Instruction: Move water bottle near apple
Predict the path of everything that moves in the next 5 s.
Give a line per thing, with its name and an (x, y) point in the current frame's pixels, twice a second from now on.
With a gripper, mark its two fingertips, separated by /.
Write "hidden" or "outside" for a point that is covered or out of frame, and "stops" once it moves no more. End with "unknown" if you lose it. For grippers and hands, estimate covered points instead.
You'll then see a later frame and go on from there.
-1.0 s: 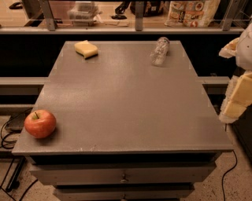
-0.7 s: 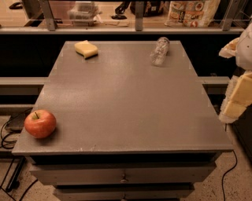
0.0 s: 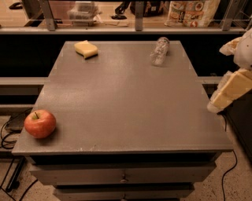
clear plastic water bottle: (160, 51) (160, 51) (160, 51) (160, 51) (160, 51) (160, 51) (160, 51) (160, 51) (160, 51) (160, 51) (156, 48)
white robot gripper with yellow fingers: (211, 108)/(221, 50) (199, 96)/(218, 47) (194, 90)/(215, 45) (185, 84)/(209, 44) (171, 74)/(199, 43) (163, 68)/(190, 40) (158, 66)/(186, 41) (152, 63)/(179, 42) (146, 61)/(172, 43) (141, 58)/(167, 43) (144, 56)/(162, 45)

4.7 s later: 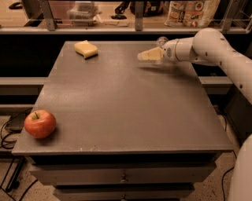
clear plastic water bottle: (160, 51) (154, 46) (151, 38) (145, 26) (138, 23) (127, 32) (114, 43) (99, 58) (83, 76) (80, 93) (79, 98)
white robot gripper with yellow fingers: (140, 57)/(165, 43) (146, 56)/(160, 47) (148, 50)/(159, 42) (146, 41)/(157, 31) (141, 38)/(152, 27) (133, 48)/(143, 34) (124, 59)/(132, 42) (113, 74)/(118, 54) (101, 93)/(104, 70) (95, 108)/(99, 86) (95, 115)/(98, 91)

